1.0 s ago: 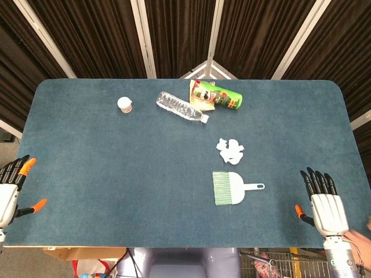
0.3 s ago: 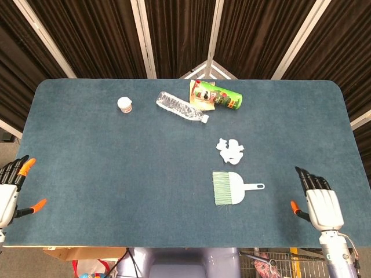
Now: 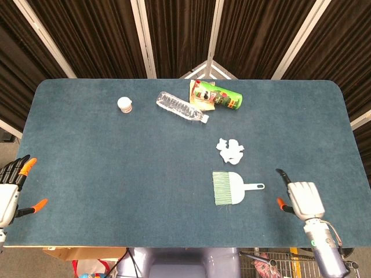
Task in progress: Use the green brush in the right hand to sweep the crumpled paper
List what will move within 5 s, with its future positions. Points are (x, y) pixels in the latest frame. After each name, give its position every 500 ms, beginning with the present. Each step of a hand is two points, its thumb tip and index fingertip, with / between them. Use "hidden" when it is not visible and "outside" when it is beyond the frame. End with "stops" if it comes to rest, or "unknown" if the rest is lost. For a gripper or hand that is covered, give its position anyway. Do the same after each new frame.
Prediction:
green hand brush: (233, 188) (233, 188) (233, 188) (233, 188) (233, 188) (233, 188) (230, 183) (227, 161) (223, 153) (231, 152) (266, 144)
large crumpled white paper: (232, 155) (232, 155) (232, 155) (232, 155) (232, 155) (232, 155) (232, 155) (232, 155) (232, 155) hidden (263, 151)
small crumpled white paper: (221, 144) (221, 144) (221, 144) (221, 144) (221, 144) (221, 144) (221, 144) hidden hidden hidden (228, 147)
small crumpled white paper: (233, 144) (233, 144) (233, 144) (233, 144) (233, 144) (233, 144) (233, 144) (233, 144) (233, 144) hidden (248, 140)
right robot hand: (278, 199)/(277, 169) (260, 196)/(258, 177) (257, 193)/(257, 178) (253, 193)/(253, 183) (251, 191)/(252, 183) (252, 191)/(253, 184) (251, 186)/(252, 178) (250, 163)/(251, 153) (244, 154)/(244, 145) (250, 153)/(249, 145) (283, 146)/(283, 137)

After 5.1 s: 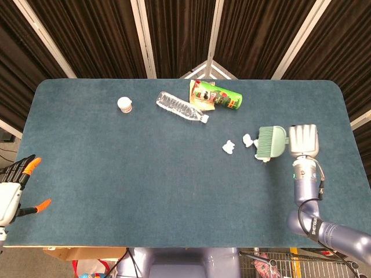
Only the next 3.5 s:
green hand brush: (274, 142) (249, 136) (233, 145) (256, 142) (294, 134) (265, 144) (225, 177) (225, 186)
large crumpled white paper: (263, 151) (263, 151) (264, 151) (267, 151) (271, 152) stops
small crumpled white paper: (228, 147) (228, 147) hidden hidden (265, 142) hidden (264, 142) (264, 142)
right robot hand: (291, 144)/(290, 135) (270, 139)/(269, 129) (252, 146)/(250, 137) (273, 144)/(271, 135) (310, 138)/(308, 128) (289, 149)/(291, 138) (248, 180)/(249, 171) (250, 189)/(248, 170)

